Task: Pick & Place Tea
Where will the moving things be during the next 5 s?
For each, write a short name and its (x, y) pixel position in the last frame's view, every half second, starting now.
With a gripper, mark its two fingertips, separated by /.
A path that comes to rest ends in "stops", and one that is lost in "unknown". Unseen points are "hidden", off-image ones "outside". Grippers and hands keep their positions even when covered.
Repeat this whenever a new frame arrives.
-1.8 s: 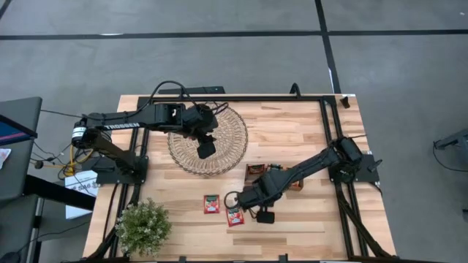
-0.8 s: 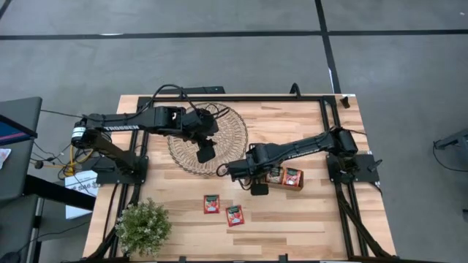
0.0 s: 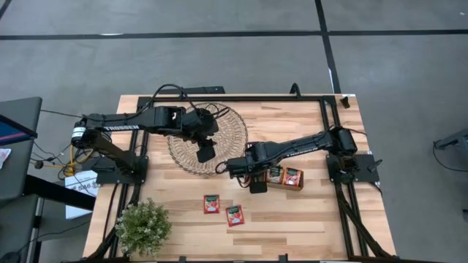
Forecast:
robot's left gripper: (215, 134)/(217, 142) (215, 134)/(217, 142) (215, 134)/(217, 142) (216, 122)/(219, 130) (207, 117)/(212, 122) (199, 123)/(204, 128) (197, 120)/(201, 125) (198, 120)/(203, 125) (203, 120)/(207, 124) (196, 120)/(201, 123) (193, 124)/(199, 126)
robot's right gripper: (253, 170)/(253, 169) (253, 170)/(253, 168) (262, 165)/(262, 161) (286, 143)/(286, 139) (293, 146)/(294, 143) (294, 147)/(294, 144) (293, 144)/(294, 141) (293, 142)/(294, 138) (294, 157)/(293, 154) (299, 156)/(298, 153) (299, 156)/(298, 153)

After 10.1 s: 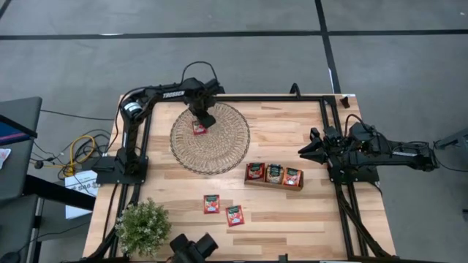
red tea packet: (199, 127) (199, 127) (199, 126) (200, 126) (203, 126) (203, 123) hidden (241, 141) (249, 148) stops
robot's left gripper: (200, 118)/(203, 121) (201, 121)/(204, 125) (202, 122)/(203, 123) (203, 121)/(203, 121) (204, 119)/(204, 119) (204, 115)/(204, 115) (214, 122)/(214, 122) (240, 137)/(240, 137) (246, 141)/(246, 141) stops
robot's right gripper: (299, 156)/(298, 153) (299, 156)/(298, 153) (299, 156)/(298, 153) (299, 156)/(298, 153) (299, 156)/(298, 153) (299, 156)/(298, 153) (299, 156)/(298, 153) (299, 155)/(298, 153) (304, 150)/(302, 147) (300, 141)/(298, 139) (272, 143)/(271, 140)

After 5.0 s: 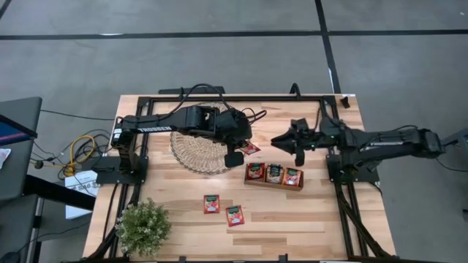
red tea packet: (249, 148) (247, 148) (248, 147) (249, 146) (249, 146) (251, 148) (254, 161) (255, 166) stops
robot's left gripper: (246, 141)/(246, 141) (245, 142)/(245, 142) (245, 142)/(245, 142) (247, 141)/(247, 141) (248, 142)/(248, 142) (244, 134)/(245, 140) (229, 130)/(230, 138) (230, 137)/(231, 145) stops
robot's right gripper: (272, 143)/(271, 140) (258, 147)/(258, 141) (247, 145)/(248, 136) (247, 145)/(247, 140) (246, 144)/(246, 144) (246, 144)/(246, 144) (250, 156)/(250, 156) (255, 166)/(255, 166) stops

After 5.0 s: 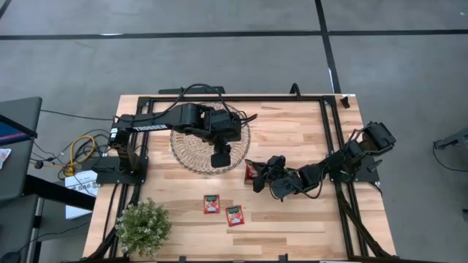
robot's left gripper: (231, 139)/(231, 148) (231, 140)/(231, 148) (224, 159)/(224, 167) (231, 171)/(232, 178) (230, 173)/(232, 180) (226, 180)/(228, 187) (217, 177)/(220, 183) (210, 186)/(213, 191) (211, 191)/(214, 197) stops
robot's right gripper: (252, 164)/(252, 163) (249, 164)/(253, 160) (257, 156)/(260, 151) (290, 163)/(291, 159) (303, 170)/(303, 167) (310, 163)/(309, 161) (306, 168)/(305, 166) stops

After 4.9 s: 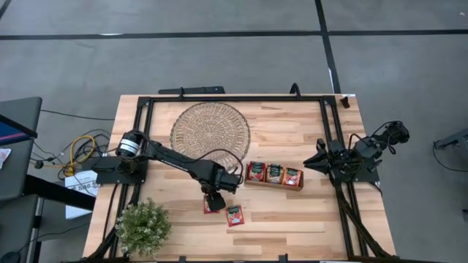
red tea packet: (211, 204) (210, 202) (214, 198) (232, 190) (248, 186) hidden hidden hidden hidden hidden hidden
robot's left gripper: (211, 190)/(214, 199) (208, 193)/(211, 201) (212, 195)/(212, 195) (231, 185)/(231, 185) (254, 170)/(254, 170) (260, 164)/(260, 164) stops
robot's right gripper: (304, 166)/(303, 164) (304, 166)/(303, 164) (304, 166)/(303, 164) (304, 166)/(303, 164) (304, 166)/(303, 163) (303, 165)/(302, 163) (301, 165)/(300, 162) (283, 171)/(282, 163) (267, 174)/(267, 164) (260, 174)/(260, 164) (259, 170)/(259, 168)

